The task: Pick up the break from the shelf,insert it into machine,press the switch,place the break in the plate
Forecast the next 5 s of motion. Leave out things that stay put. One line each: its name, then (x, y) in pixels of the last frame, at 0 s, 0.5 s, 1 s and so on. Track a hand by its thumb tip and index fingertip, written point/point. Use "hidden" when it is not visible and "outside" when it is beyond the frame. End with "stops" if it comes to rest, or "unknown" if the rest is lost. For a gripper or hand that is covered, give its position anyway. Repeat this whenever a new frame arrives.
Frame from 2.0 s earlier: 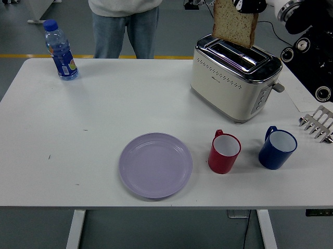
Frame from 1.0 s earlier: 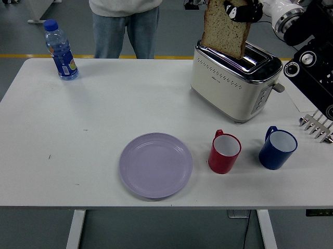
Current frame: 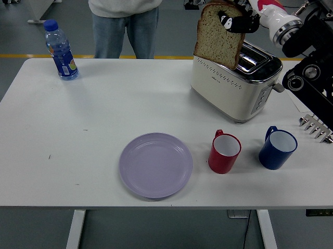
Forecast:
slice of bread: (220, 36) (216, 40) (213, 47) (206, 54) (199, 62) (195, 70) (189, 77) (183, 86) (178, 94) (174, 102) (170, 113)
black and white robot hand: (220, 13)/(222, 4) (215, 18)/(217, 9) (211, 25)/(212, 16) (203, 33)/(204, 23) (196, 41)/(197, 31) (191, 50)/(191, 40) (185, 57)/(184, 47) (178, 66)/(177, 56) (172, 73)/(171, 63) (168, 81)/(167, 71) (164, 93)/(162, 84)

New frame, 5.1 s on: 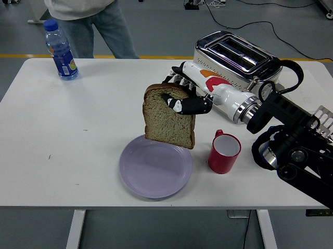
slice of bread: (169, 116) (162, 128) (154, 135) (149, 145) (145, 150) (142, 152) (138, 155) (139, 157) (140, 159) (143, 161) (144, 162)
black and white robot hand: (163, 95)/(161, 86) (156, 107)/(155, 98) (149, 113)/(148, 104) (143, 123)/(142, 114) (140, 128)/(139, 119) (140, 128)/(139, 121) (138, 131)/(137, 125) (139, 133)/(138, 127) (141, 135)/(141, 130) (143, 138)/(143, 132) (145, 139)/(145, 134)

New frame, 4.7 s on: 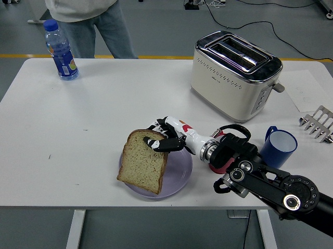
slice of bread: (144, 161) (145, 163) (143, 168) (142, 164) (142, 169) stops
purple plate: (156, 165) (155, 166) (151, 168) (151, 169) (148, 173) stops
black and white robot hand: (144, 139)/(144, 133) (146, 140)/(146, 134) (145, 145)/(144, 139) (144, 143)/(142, 137) (142, 148)/(141, 142) (143, 148)/(141, 141) (142, 149)/(138, 137) (140, 145)/(137, 125) (140, 121)/(140, 98) (149, 83)/(151, 61) (168, 51)/(166, 36)

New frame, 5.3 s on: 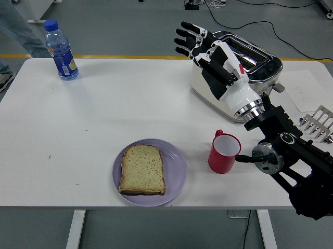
black and white robot hand: (187, 39)/(181, 24) (228, 40)/(220, 14) (262, 40)/(255, 15) (292, 45)/(286, 23) (319, 52)/(313, 31) outside outside outside outside outside outside

